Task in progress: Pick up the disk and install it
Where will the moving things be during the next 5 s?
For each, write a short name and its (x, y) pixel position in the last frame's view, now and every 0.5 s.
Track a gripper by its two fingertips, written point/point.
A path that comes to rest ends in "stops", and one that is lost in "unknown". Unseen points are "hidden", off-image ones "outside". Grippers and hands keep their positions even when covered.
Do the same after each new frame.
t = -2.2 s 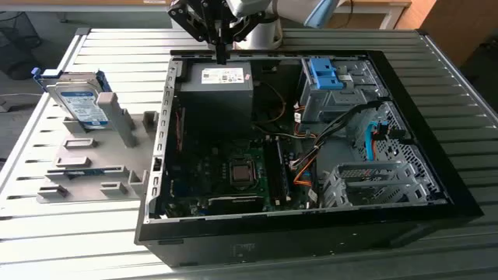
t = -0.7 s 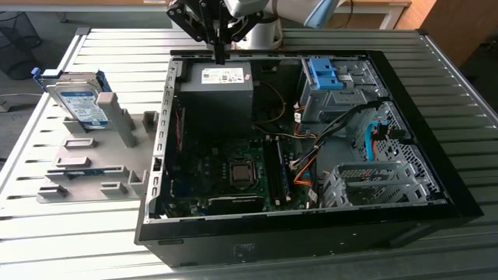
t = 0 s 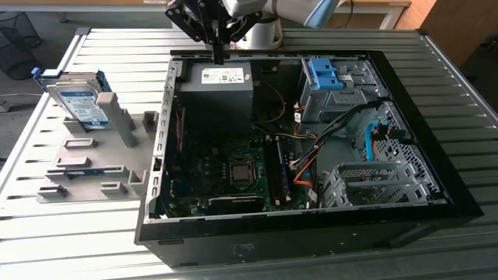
black robot gripper: (216, 64)/(222, 64) (214, 64)/(219, 64) (212, 64)/(217, 64) (210, 64)/(215, 64) (208, 64)/(214, 64) (206, 64)/(212, 64) (205, 64)/(210, 64) (204, 64)/(209, 64) stops

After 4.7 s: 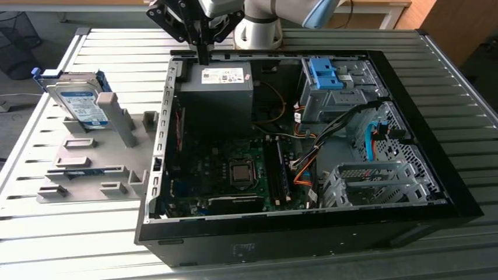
black robot gripper: (202, 64)/(207, 64) (200, 65)/(205, 65) (199, 65)/(205, 65) (198, 65)/(204, 65) (198, 65)/(203, 65) (197, 65)/(202, 65) (195, 65)/(201, 65) (195, 65)/(200, 65) stops

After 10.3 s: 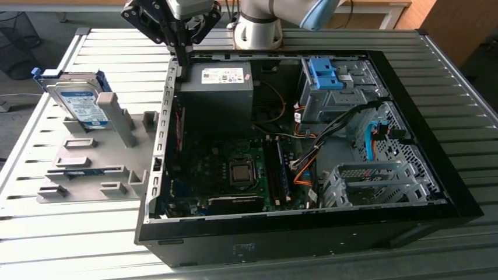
black robot gripper: (181, 66)/(187, 66) (180, 66)/(186, 66) (179, 66)/(185, 66) (178, 66)/(184, 66) (177, 66)/(182, 66) (175, 67)/(181, 67) (174, 67)/(180, 67) (173, 68)/(179, 68) (172, 68)/(178, 68) stops

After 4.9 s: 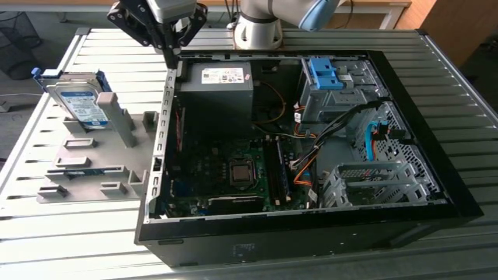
black robot gripper: (170, 68)/(175, 68) (167, 68)/(173, 68) (164, 68)/(170, 68) (160, 67)/(165, 67) (156, 67)/(162, 67) (156, 67)/(161, 67) (155, 67)/(160, 67) stops

